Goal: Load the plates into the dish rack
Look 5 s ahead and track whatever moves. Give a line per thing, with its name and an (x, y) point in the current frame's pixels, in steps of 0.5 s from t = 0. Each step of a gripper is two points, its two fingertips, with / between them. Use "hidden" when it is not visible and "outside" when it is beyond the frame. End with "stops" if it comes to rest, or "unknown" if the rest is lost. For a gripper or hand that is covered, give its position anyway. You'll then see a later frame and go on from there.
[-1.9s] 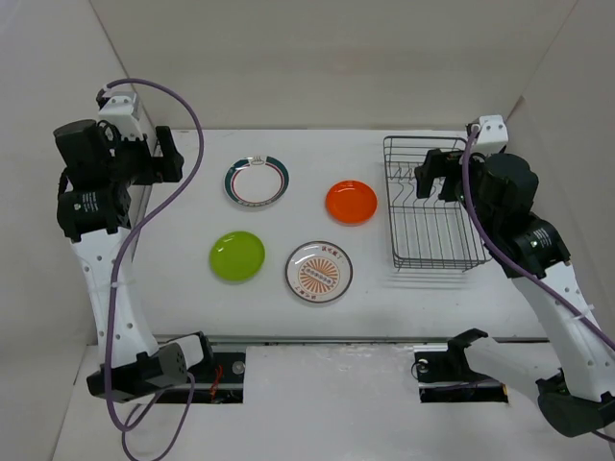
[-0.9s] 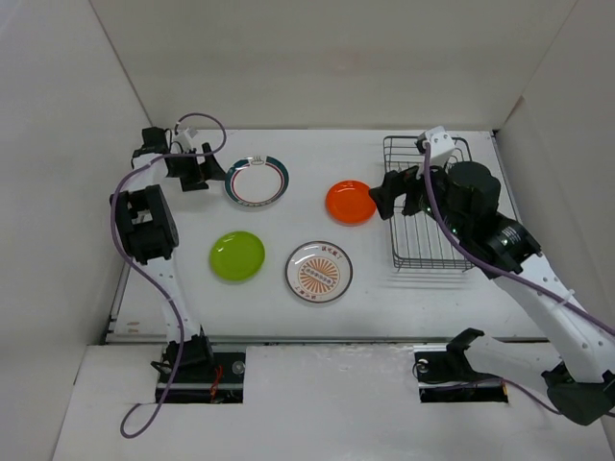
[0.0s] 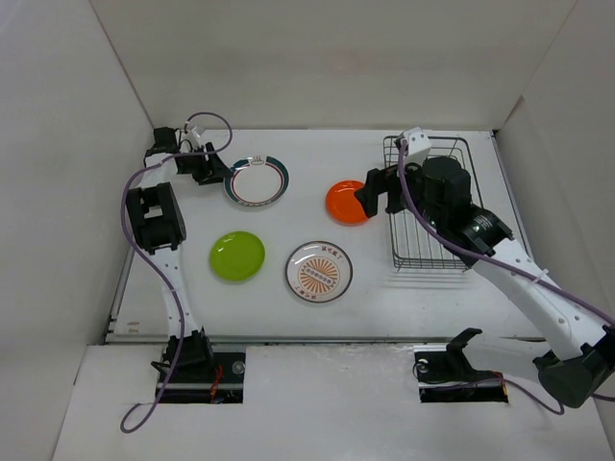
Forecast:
white plate with teal and red rim: (257, 181) (258, 181) (261, 171) (274, 174) (277, 174) (304, 171) (366, 150) (410, 145) (420, 159) (416, 165) (407, 175)
robot's left gripper: (225, 179)/(233, 175) (232, 180)/(233, 179) (235, 171)/(236, 170) (246, 159)/(247, 159) (250, 162)/(251, 161) (248, 160)/(258, 158) (227, 158)/(252, 156) (215, 150)/(245, 148) (212, 149)/(243, 147) (213, 149)/(243, 148) (223, 151)/(252, 152)
robot's right gripper: (356, 191)/(388, 178) (349, 195)/(380, 182) (339, 194)/(367, 185) (311, 177)/(329, 169) (295, 184)/(310, 178) (301, 174)/(302, 174) (405, 131)/(407, 131) (437, 151)/(440, 152) (437, 160)/(439, 160) (434, 162)/(437, 163) (415, 164)/(448, 165)

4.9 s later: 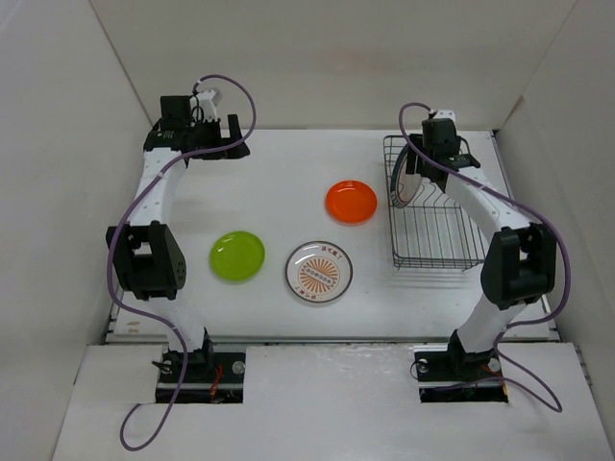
orange plate: (351, 203) (351, 203) (351, 203) (351, 203) (351, 203) (351, 203) (339, 193) (317, 156) (324, 172) (329, 173) (330, 177)
robot's left gripper: (220, 151)/(249, 151) (270, 157)/(293, 162) (302, 184)/(320, 185) (318, 192)/(332, 192) (326, 194)/(335, 194) (330, 193)/(334, 193) (330, 191)/(331, 191) (295, 145)/(296, 145) (302, 157)/(303, 157) (306, 155)/(306, 155) (307, 161)/(307, 161)
robot's right gripper: (417, 166)/(444, 167) (423, 137)/(461, 140) (407, 165)/(441, 158) (403, 178)/(435, 171) (404, 188)/(435, 180) (403, 193)/(435, 187) (402, 194)/(433, 188) (388, 194)/(416, 186) (356, 177)/(378, 166) (345, 182)/(366, 171) (338, 178)/(341, 176)

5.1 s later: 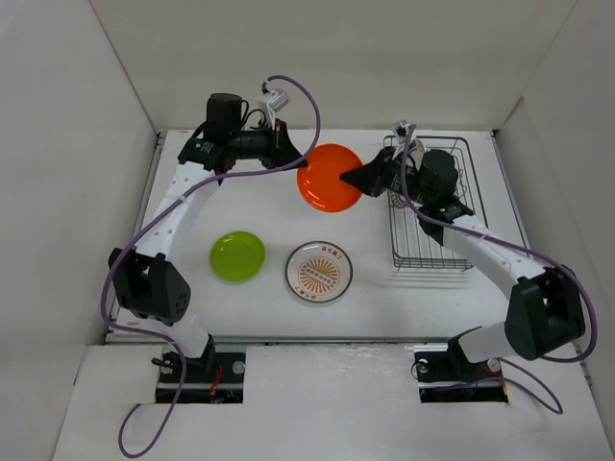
orange plate: (331, 178) (349, 170) (470, 111) (473, 142) (471, 161) (462, 172) (456, 181) stops
robot's left gripper: (307, 161)/(308, 161) (310, 153)/(317, 159) (275, 143)/(304, 152) (262, 139)/(294, 148) (259, 138)/(291, 149) (256, 137)/(288, 147) (236, 153)/(267, 163) (182, 219)/(209, 229) (207, 242)/(224, 246) (221, 245)/(227, 245) (227, 247)/(228, 247)
robot's right gripper: (340, 175)/(341, 174) (362, 165)/(363, 165) (484, 113)/(488, 113) (499, 146)/(503, 147) (485, 158)/(489, 158) (473, 170)/(478, 170) (463, 159)/(499, 161) (427, 131)/(463, 123) (377, 159)/(406, 142) (372, 161)/(402, 146) (366, 170)/(395, 155)

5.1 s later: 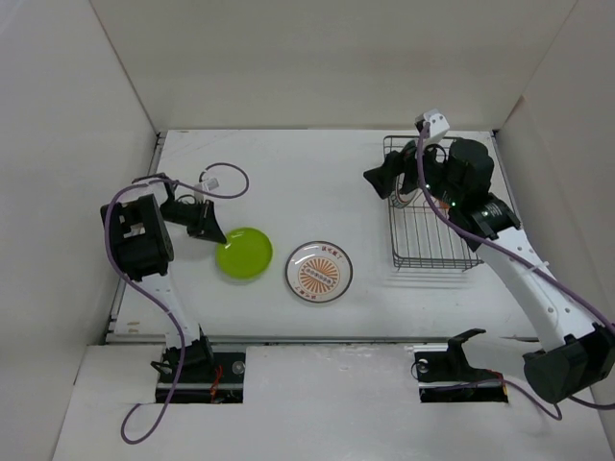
lime green plate: (244, 253) (241, 192) (267, 186) (312, 172) (498, 105) (472, 135) (456, 160) (453, 165) (445, 181) stops
robot's left gripper: (225, 241)/(226, 241) (216, 172)/(217, 173) (245, 170)/(245, 170) (240, 165)/(262, 175) (241, 166)/(270, 176) (238, 167)/(268, 178) (239, 168)/(268, 179) (240, 168)/(269, 180) (243, 172)/(271, 184) (263, 222)/(283, 231) (286, 247)/(298, 253)
robot's right gripper: (365, 172)/(393, 157) (321, 196)/(338, 176) (277, 196)/(292, 176) (301, 174)/(304, 173) (513, 110)/(517, 111) (485, 135)/(489, 135) (468, 158)/(471, 158) (464, 165)/(467, 165) (455, 162)/(474, 163) (463, 128)/(490, 128) (406, 163)/(428, 160)

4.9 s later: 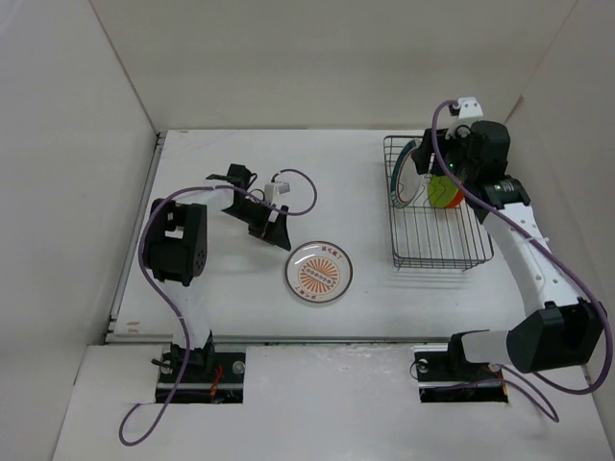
white plate with orange sunburst pattern: (319, 272) (319, 272) (322, 278) (318, 221) (330, 194) (345, 184) (435, 140) (458, 140) (442, 151) (438, 155) (441, 156)
robot's left gripper: (277, 243)/(291, 249) (296, 257)/(303, 259) (300, 264)/(300, 264) (295, 221)/(295, 222) (302, 178)/(303, 179) (297, 169)/(312, 188) (282, 168)/(308, 185) stops
robot's right gripper: (413, 154)/(436, 150) (397, 169)/(418, 166) (397, 166)/(418, 162) (390, 174)/(414, 161) (355, 202)/(367, 182) (345, 193)/(346, 192) (475, 129)/(477, 129) (470, 146)/(473, 147) (451, 155)/(453, 155) (451, 159)/(453, 159) (455, 158)/(458, 159)

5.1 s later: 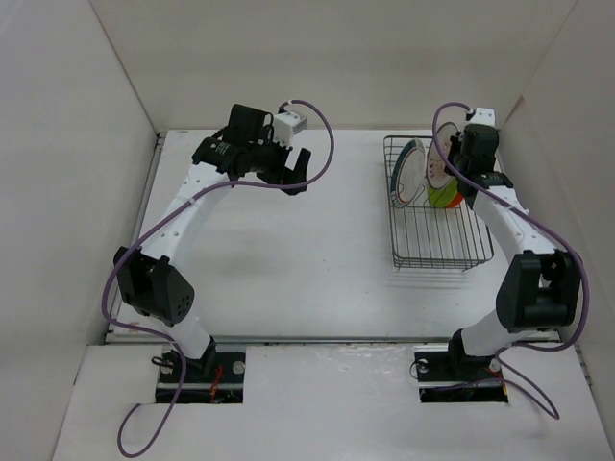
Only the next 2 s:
white plate with orange sunburst pattern: (442, 156) (435, 169) (430, 178) stops
robot's left gripper: (280, 170)/(307, 187) (280, 172)/(306, 189) (256, 147)/(290, 161) (154, 120)/(207, 122) (128, 161)/(183, 160)
robot's right gripper: (455, 159)/(457, 159) (446, 164)/(457, 165) (462, 127)/(503, 133) (489, 166)/(537, 170) (496, 186)/(544, 188)

